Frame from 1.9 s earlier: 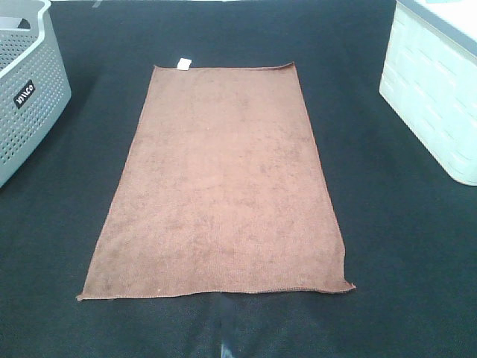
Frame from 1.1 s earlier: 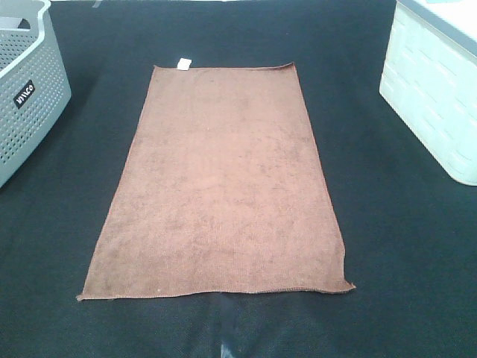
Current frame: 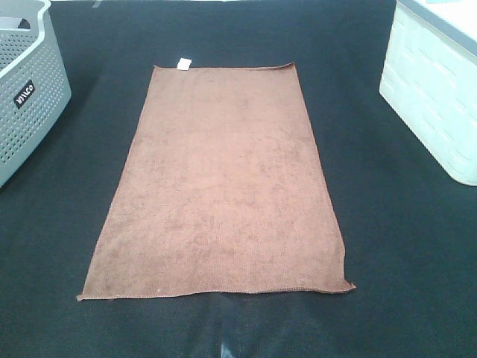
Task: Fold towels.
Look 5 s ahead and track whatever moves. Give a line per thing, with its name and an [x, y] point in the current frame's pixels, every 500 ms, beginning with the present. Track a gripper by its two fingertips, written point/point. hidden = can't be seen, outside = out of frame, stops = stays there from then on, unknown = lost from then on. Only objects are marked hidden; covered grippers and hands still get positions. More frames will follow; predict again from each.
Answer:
left gripper: outside outside outside outside outside outside outside [77, 215]/[30, 242] [108, 233]/[67, 260] [132, 232]/[94, 258] [138, 242]/[121, 254]
right gripper: outside outside outside outside outside outside outside [383, 237]/[441, 252] [344, 240]/[392, 258] [318, 238]/[359, 254] [321, 246]/[339, 253]

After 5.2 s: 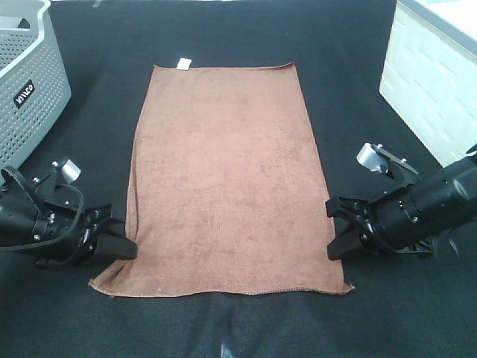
brown towel: [226, 189] [223, 209] [220, 229] [215, 225] [209, 192] [210, 156] [212, 135] [214, 137] stops
left gripper: [136, 251]/[131, 254] [113, 280]/[109, 283] [91, 309]/[86, 313] [81, 294]/[77, 298] [87, 222]/[84, 226] [111, 124]/[108, 127] [133, 80]/[129, 85] [149, 80]/[142, 86] [163, 78]/[152, 88] [168, 76]/[140, 93] [163, 102]/[135, 123]
right gripper: [329, 252]/[334, 255] [340, 281]/[346, 285] [352, 310]/[357, 314] [354, 293]/[359, 297] [342, 219]/[347, 222] [322, 124]/[326, 126] [307, 84]/[313, 86] [299, 89]/[314, 91] [292, 93]/[318, 95] [296, 95]/[331, 97] [301, 103]/[337, 108]

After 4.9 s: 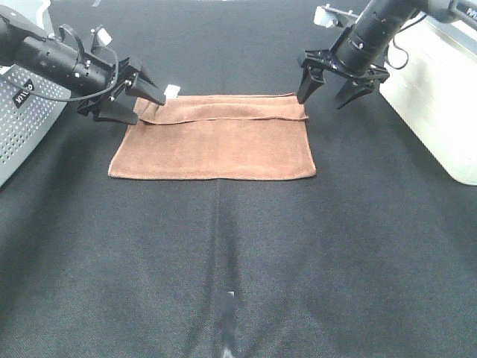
brown towel: [216, 139] [216, 139] [216, 139] [217, 139] [219, 139] [218, 143] [215, 174] [212, 193] [210, 188] [209, 177] [208, 165]
left gripper: [165, 100]/[137, 120] [153, 118]/[118, 141] [141, 138]/[104, 156] [140, 136]/[107, 151] [147, 151]/[133, 155] [138, 158]/[132, 160] [114, 196]/[109, 197] [100, 222]/[96, 223] [105, 207]/[101, 209] [116, 178]/[111, 179] [127, 148]/[121, 149]
right gripper: [300, 101]/[336, 106] [305, 120]/[340, 125] [299, 145]/[334, 155] [298, 147]/[330, 154] [297, 159]/[316, 161] [304, 167]/[314, 167] [325, 203]/[331, 203] [333, 221]/[339, 221] [326, 206]/[333, 207] [313, 179]/[323, 181] [300, 151]/[313, 155]

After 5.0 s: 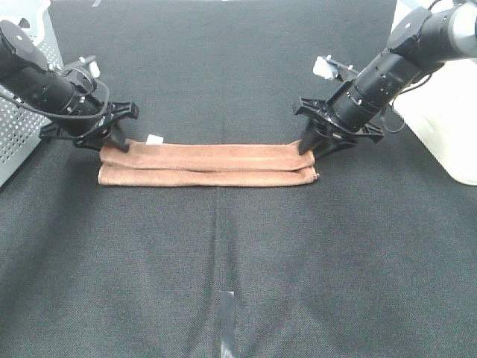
brown towel: [208, 165] [208, 165] [208, 165] [206, 165] [195, 163] [167, 153] [189, 151] [213, 156] [219, 157] [222, 158] [224, 159]
left gripper: [127, 148]/[121, 149] [133, 148]/[115, 152] [139, 148]/[109, 156] [140, 148]/[106, 156] [119, 143]/[112, 145] [96, 102]/[89, 102] [170, 97]/[162, 97] [232, 110]/[214, 117] [237, 90]/[207, 108] [200, 57]/[164, 79] [173, 34]/[133, 59]
right gripper: [300, 151]/[313, 155] [299, 151]/[322, 157] [297, 151]/[331, 158] [296, 151]/[338, 160] [296, 151]/[338, 160] [295, 154]/[338, 164] [296, 150]/[339, 160] [296, 144]/[339, 154] [275, 132]/[318, 147] [223, 104]/[265, 127] [189, 92]/[228, 121]

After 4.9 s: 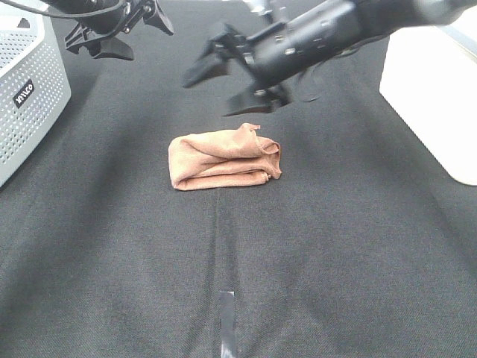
left gripper: [172, 32]/[133, 57] [174, 40]/[134, 65] [173, 46]/[133, 69] [169, 65]/[127, 84] [146, 59]/[100, 69] outside outside outside outside outside outside
right gripper: [185, 83]/[226, 113] [199, 116]/[235, 144] [223, 127]/[258, 153] [254, 117]/[290, 136] [289, 100]/[329, 114] [347, 63]/[401, 66] outside outside outside outside outside

